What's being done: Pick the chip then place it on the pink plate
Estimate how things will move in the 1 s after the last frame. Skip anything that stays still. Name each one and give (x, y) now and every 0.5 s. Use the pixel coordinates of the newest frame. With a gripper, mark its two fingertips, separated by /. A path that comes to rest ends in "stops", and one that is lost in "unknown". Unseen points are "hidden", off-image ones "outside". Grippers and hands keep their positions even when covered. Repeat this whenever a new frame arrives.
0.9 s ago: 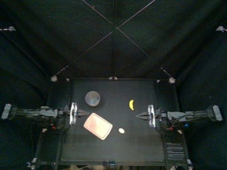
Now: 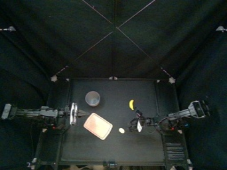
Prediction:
right gripper: (129, 127)/(130, 131) (124, 129)/(123, 133) (123, 129)/(121, 132)

